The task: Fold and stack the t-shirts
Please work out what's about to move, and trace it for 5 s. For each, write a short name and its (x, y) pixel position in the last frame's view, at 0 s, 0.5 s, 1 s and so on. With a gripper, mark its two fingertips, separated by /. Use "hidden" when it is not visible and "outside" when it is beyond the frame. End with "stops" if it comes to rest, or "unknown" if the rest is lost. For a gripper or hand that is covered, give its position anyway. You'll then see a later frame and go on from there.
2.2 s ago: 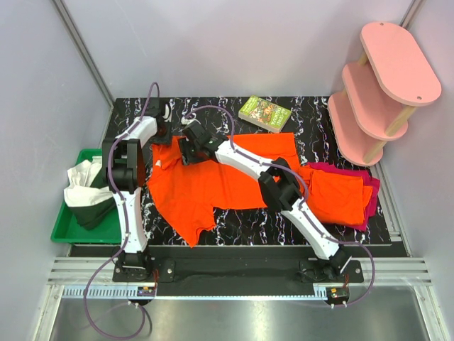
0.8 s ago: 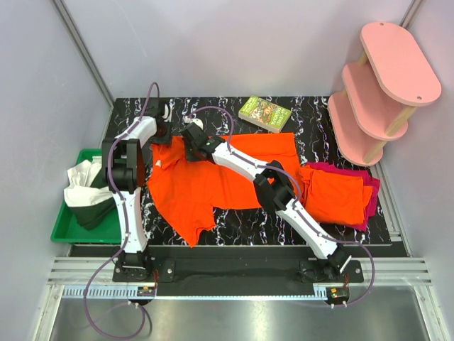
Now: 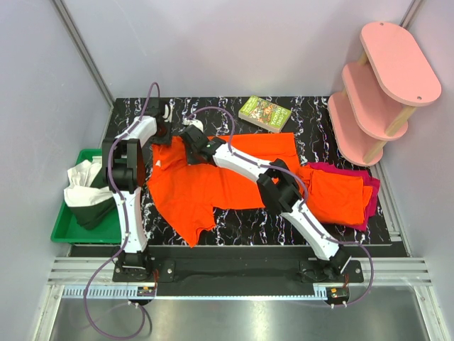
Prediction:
robot's left gripper: (160, 145)/(168, 146) (160, 145)/(168, 146) (161, 145)/(168, 146) (161, 146)/(169, 146) (157, 146)/(173, 147) (153, 148)/(170, 149) (159, 149)/(174, 150) (165, 147)/(180, 149) (162, 142)/(177, 144) (161, 141)/(177, 143) (153, 130)/(172, 131)
robot's right gripper: (191, 160)/(191, 160) (194, 171)/(194, 171) (196, 169)/(196, 169) (199, 176)/(199, 176) (190, 172)/(202, 169) (213, 145)/(223, 144) (248, 142)/(256, 142) (260, 143)/(269, 144) (262, 143)/(271, 145) (266, 141)/(274, 143) (259, 131)/(269, 133)

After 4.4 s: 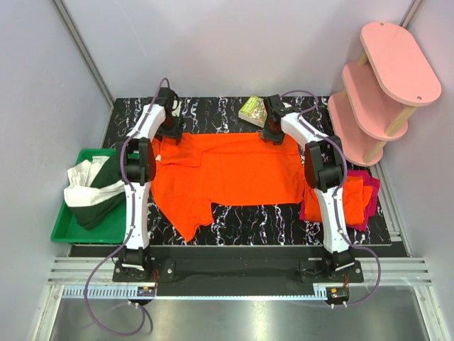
robot's left gripper: (161, 141)/(177, 143) (157, 134)/(175, 135) (156, 167)/(173, 167) (159, 162)/(174, 162) (162, 163)/(175, 163) (164, 157)/(175, 156) (163, 159)/(175, 158) (163, 163)/(172, 162) (162, 162)/(172, 161) (164, 160)/(168, 159) (165, 161)/(165, 161)
robot's right gripper: (266, 141)/(274, 144) (265, 137)/(275, 140) (243, 147)/(253, 147) (251, 157)/(262, 157) (253, 161)/(264, 161) (253, 161)/(264, 162) (253, 164)/(263, 164) (253, 169)/(263, 169) stops

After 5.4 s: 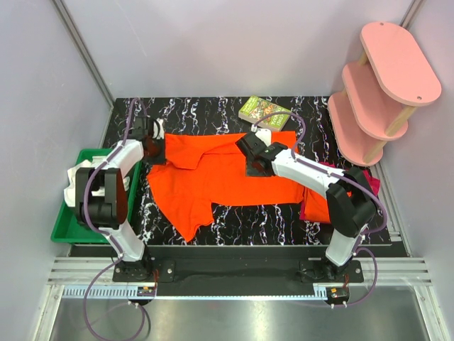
robot's left gripper: (165, 163)/(165, 163) (160, 178)/(169, 178) (161, 150)/(172, 150) (163, 152)/(174, 151) (164, 145)/(174, 145) (164, 142)/(175, 143) (160, 131)/(172, 131) (163, 146)/(174, 146) stops
robot's right gripper: (253, 172)/(262, 172) (253, 175)/(262, 175) (246, 163)/(255, 163) (257, 151)/(265, 152) (265, 149)/(273, 150) (269, 146)/(276, 148) (211, 147)/(220, 146) (193, 158)/(202, 156) (193, 163)/(202, 161) (192, 165)/(200, 163) (193, 163)/(198, 162)

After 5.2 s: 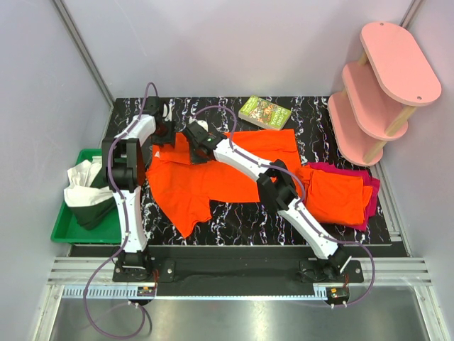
robot's left gripper: (163, 146)/(174, 146) (163, 146)/(174, 146) (163, 146)/(174, 146) (163, 146)/(174, 146) (163, 146)/(174, 146) (163, 146)/(174, 146) (162, 147)/(173, 147) (161, 141)/(172, 141) (159, 142)/(170, 142) (157, 170)/(168, 170) (161, 166)/(172, 166)
robot's right gripper: (196, 162)/(196, 162) (198, 164)/(198, 164) (196, 165)/(196, 165) (196, 171)/(196, 171) (199, 167)/(204, 166) (263, 136)/(263, 136) (265, 144)/(265, 144) (273, 143)/(273, 143) (270, 142)/(271, 142) (246, 144)/(247, 144) (259, 159)/(260, 159)

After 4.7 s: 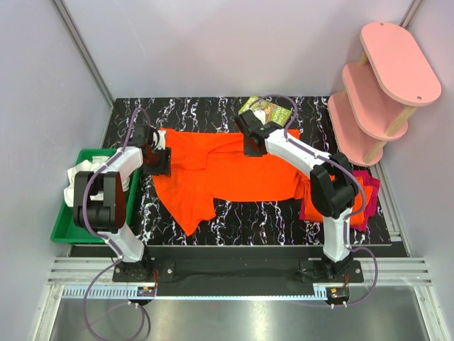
robot's left gripper: (159, 174)/(170, 174) (163, 169)/(173, 168) (165, 166)/(174, 165) (169, 165)/(172, 165) (172, 165)/(172, 165) (171, 183)/(174, 183) (170, 153)/(177, 153) (171, 151)/(176, 151) (169, 147)/(174, 147) stops
robot's right gripper: (252, 154)/(253, 154) (261, 160)/(262, 160) (262, 163)/(263, 163) (263, 166)/(263, 166) (262, 166)/(262, 166) (260, 168)/(260, 168) (258, 171)/(258, 171) (257, 171)/(257, 171) (259, 166)/(259, 166) (277, 135)/(277, 135) (278, 144)/(278, 144)

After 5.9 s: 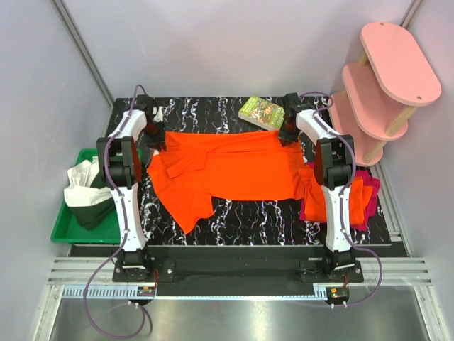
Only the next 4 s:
robot's left gripper: (160, 150)/(165, 150) (151, 135)/(158, 134) (147, 171)/(155, 172) (145, 177)/(156, 179) (140, 176)/(155, 177) (141, 165)/(164, 165) stops
robot's right gripper: (284, 145)/(284, 145) (284, 137)/(286, 137) (272, 159)/(281, 161) (254, 192)/(262, 192) (258, 189)/(266, 189) (267, 183)/(277, 183) (279, 177)/(295, 178) (261, 164)/(277, 162) (264, 163)/(283, 160)

